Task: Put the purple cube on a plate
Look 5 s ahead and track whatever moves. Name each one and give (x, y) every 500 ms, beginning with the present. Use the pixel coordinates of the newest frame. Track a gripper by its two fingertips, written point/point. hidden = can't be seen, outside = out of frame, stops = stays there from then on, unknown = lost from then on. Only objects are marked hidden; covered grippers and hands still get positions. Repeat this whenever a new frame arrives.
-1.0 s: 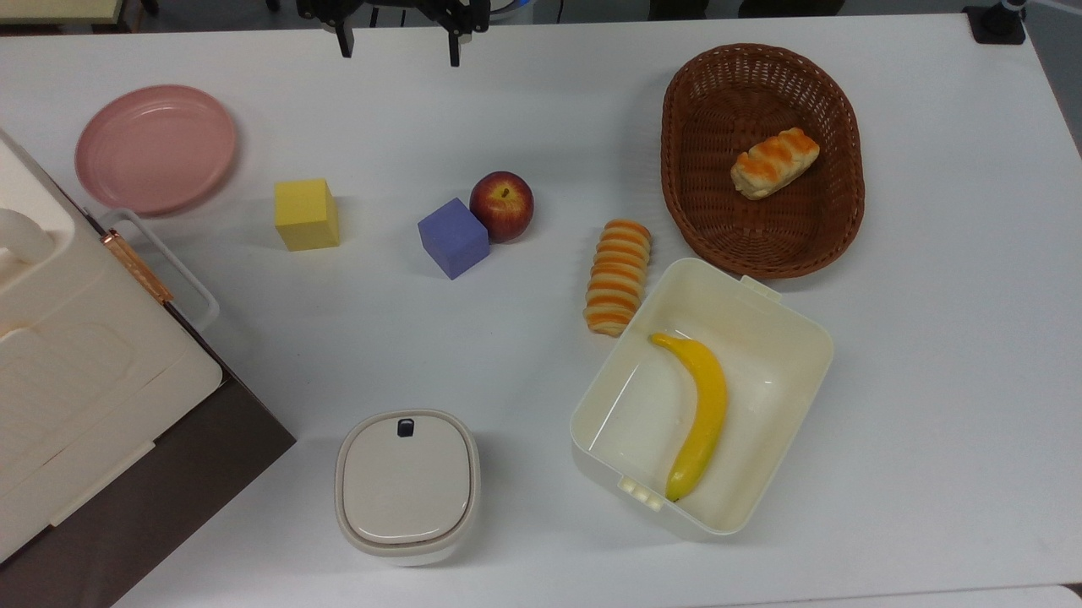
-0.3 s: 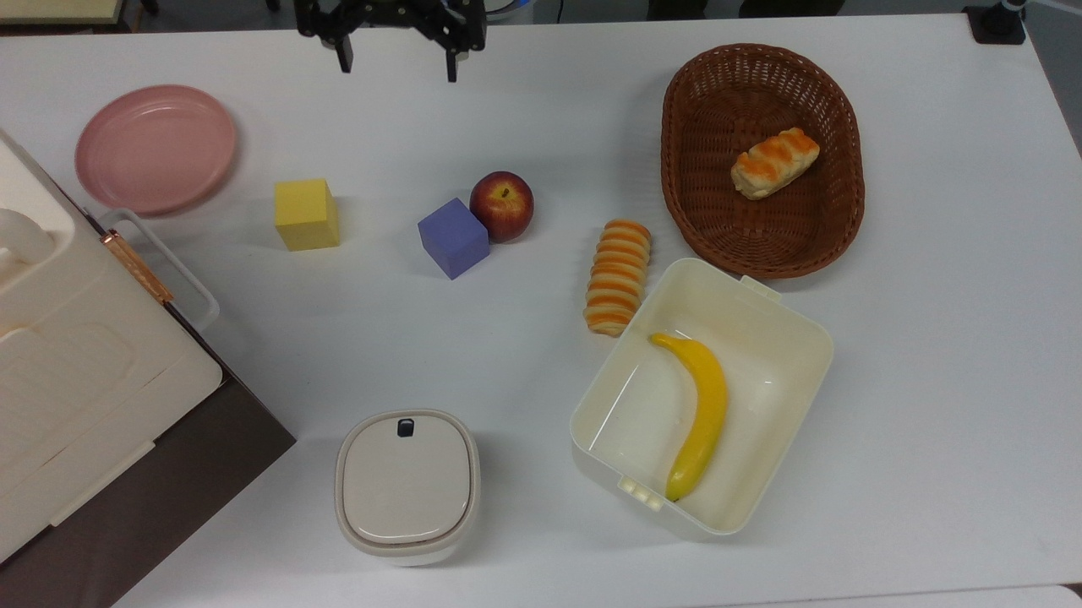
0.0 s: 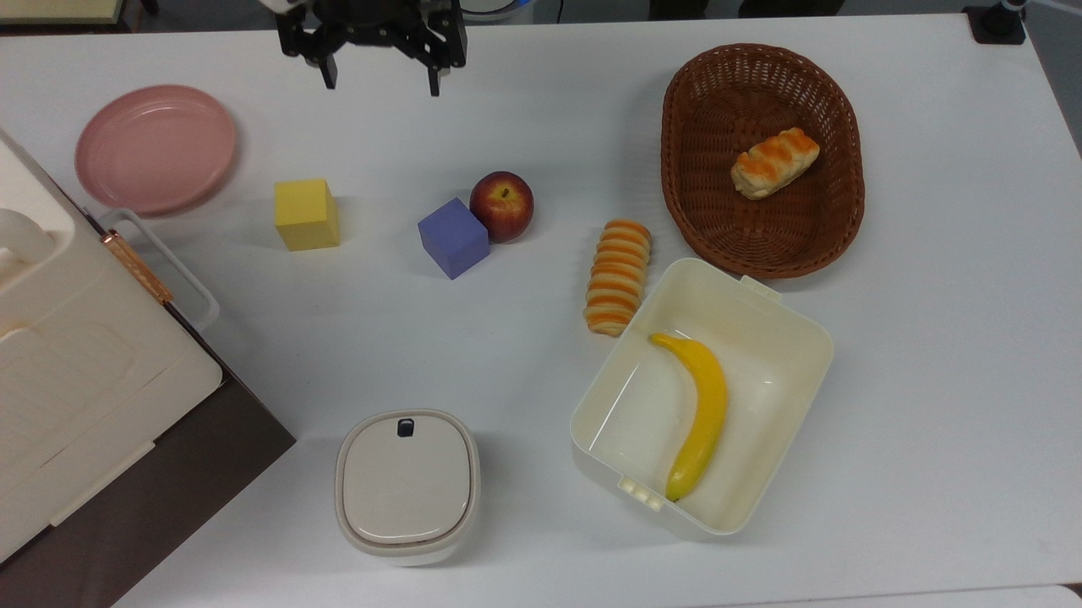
purple cube: (455, 238) (455, 238) (455, 238) (455, 238) (458, 238) (437, 230) (329, 179) (188, 121) (159, 113) (99, 155) (132, 144)
gripper: (338, 83)/(432, 89) (377, 145)/(464, 143) (424, 207)/(499, 201) (428, 241)/(499, 234) (426, 245)/(492, 238) (417, 243)/(463, 239) (291, 185)/(342, 188) (164, 130)/(217, 130) (120, 105)/(179, 105) (109, 106)/(185, 106) (131, 121)/(210, 121)

